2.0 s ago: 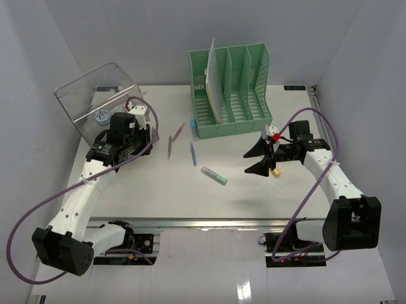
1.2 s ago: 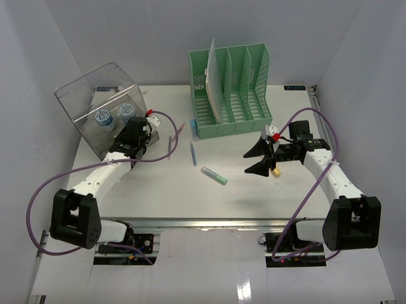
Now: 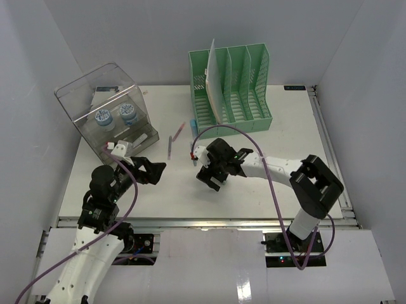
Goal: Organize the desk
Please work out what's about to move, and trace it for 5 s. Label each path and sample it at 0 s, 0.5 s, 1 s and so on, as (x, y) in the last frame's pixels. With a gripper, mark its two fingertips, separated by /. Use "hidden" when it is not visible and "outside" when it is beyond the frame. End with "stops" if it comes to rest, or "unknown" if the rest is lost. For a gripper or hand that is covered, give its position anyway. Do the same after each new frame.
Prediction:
robot's left gripper: (147, 158)/(165, 163) (142, 156)/(160, 161) (131, 155)/(150, 161) (118, 157)/(138, 158) (116, 157)/(137, 158) (124, 155)/(144, 159) (178, 158)/(190, 156) (186, 133)/(199, 131) (188, 134)/(197, 133) (182, 137)/(191, 136) (185, 125)/(194, 124)
robot's right gripper: (210, 186)/(218, 169) (214, 181)/(216, 177) (206, 172)/(206, 167) (154, 137)/(152, 132) (139, 137)/(134, 126) (159, 150)/(153, 135) (246, 151)/(247, 146) (260, 157)/(263, 151) stops

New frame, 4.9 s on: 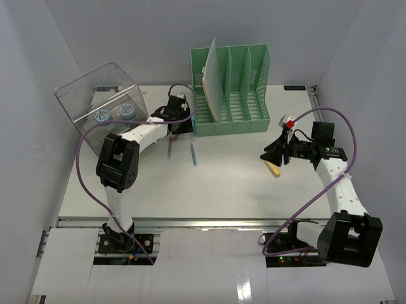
blue highlighter: (193, 130) (193, 131) (193, 131) (189, 136) (179, 130) hidden hidden hidden hidden hidden hidden
blue pen: (193, 154) (193, 154) (193, 154) (193, 158) (191, 164) stops
robot's left gripper: (182, 131)/(191, 130) (187, 128)/(197, 127) (188, 129)/(196, 128) (188, 132)/(193, 132) (179, 125)/(184, 125) (140, 132)/(145, 134) (127, 130)/(132, 133) (123, 130)/(138, 138) (141, 128)/(161, 135) (149, 147)/(167, 157) (142, 142)/(162, 152)
robot's right gripper: (260, 156)/(264, 149) (260, 156)/(264, 149) (260, 156)/(264, 149) (260, 156)/(264, 149) (261, 156)/(264, 149) (260, 156)/(264, 149) (260, 156)/(264, 149) (260, 156)/(264, 149) (268, 162)/(280, 150) (272, 175)/(285, 166) (270, 164)/(273, 162)

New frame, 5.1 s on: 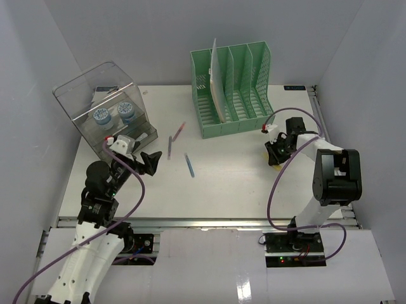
orange highlighter: (136, 142) (136, 142) (136, 142) hidden hidden hidden hidden hidden (129, 135) stops
yellow highlighter: (273, 161) hidden hidden (126, 134) (130, 138) hidden hidden hidden hidden hidden hidden
smoky plastic drawer: (126, 137) (126, 137) (126, 137) (126, 137) (126, 137) (126, 137) (123, 134) (119, 130) stops
robot's left gripper: (140, 142)/(160, 151) (114, 143)/(137, 145) (92, 149)/(116, 145) (92, 150)/(116, 146) (100, 147)/(124, 144) (149, 152)/(149, 152) (146, 153)/(147, 154) (130, 136)/(146, 148) (147, 144)/(151, 145) (135, 162)/(143, 150) (127, 161)/(126, 150)
robot's right gripper: (270, 163)/(273, 162) (222, 162)/(221, 157) (153, 133)/(151, 129) (133, 133)/(130, 125) (147, 148)/(141, 131) (222, 161)/(220, 155) (235, 174)/(234, 166) stops

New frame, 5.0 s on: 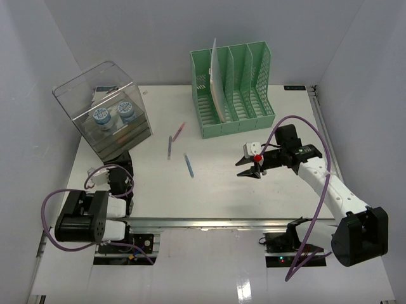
smoky plastic drawer: (121, 136) (121, 136) (121, 136) (121, 136) (121, 136) (121, 136) (121, 136) (122, 137) (127, 144) (129, 148) (129, 148)
robot's left gripper: (126, 161)/(125, 150) (125, 157)/(124, 150) (127, 156)/(125, 149) (129, 155)/(126, 147) (131, 156)/(130, 152) (130, 150)/(128, 141) (125, 147)/(124, 142) (124, 146)/(124, 145) (132, 156)/(132, 156) (138, 158)/(137, 147) (138, 140)/(149, 135)

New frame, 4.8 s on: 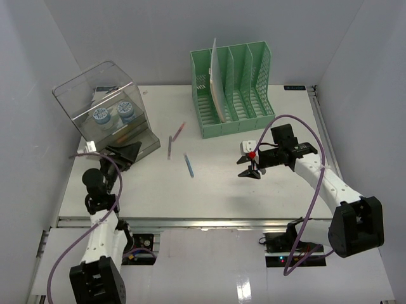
purple-grey pen: (169, 148) (169, 148) (169, 148) (169, 148) (171, 148) (171, 148) hidden hidden hidden (133, 149) (133, 149)
robot's left gripper: (134, 148)/(140, 142) (170, 148)/(187, 148) (169, 137)/(181, 140) (170, 142)/(176, 144) (169, 144)/(174, 145) (173, 148)/(174, 148) (152, 134)/(153, 135) (133, 138)/(137, 140) (133, 133)/(153, 139) (131, 148)/(152, 152) (118, 145)/(141, 147)
robot's right gripper: (238, 175)/(236, 164) (239, 173)/(238, 161) (239, 171)/(239, 160) (240, 171)/(240, 159) (240, 171)/(240, 159) (240, 171)/(240, 159) (240, 171)/(240, 159) (240, 171)/(240, 159) (233, 179)/(232, 164) (185, 180)/(190, 166) (184, 173)/(194, 164)

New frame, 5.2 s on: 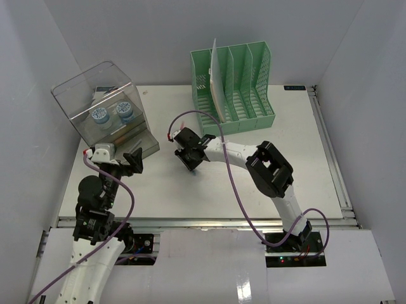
robot's left gripper: (117, 145)/(140, 147) (113, 146)/(137, 147) (97, 151)/(122, 149) (97, 151)/(122, 149) (98, 151)/(123, 149) (101, 149)/(126, 148) stops
robot's right gripper: (189, 168)/(191, 166) (188, 166)/(189, 164) (150, 149)/(149, 147) (140, 148)/(134, 134) (157, 136)/(159, 128) (170, 126)/(183, 119) (178, 129)/(188, 126) (182, 130)/(187, 128) (175, 137)/(175, 137) (148, 135)/(148, 135) (125, 159)/(124, 156)

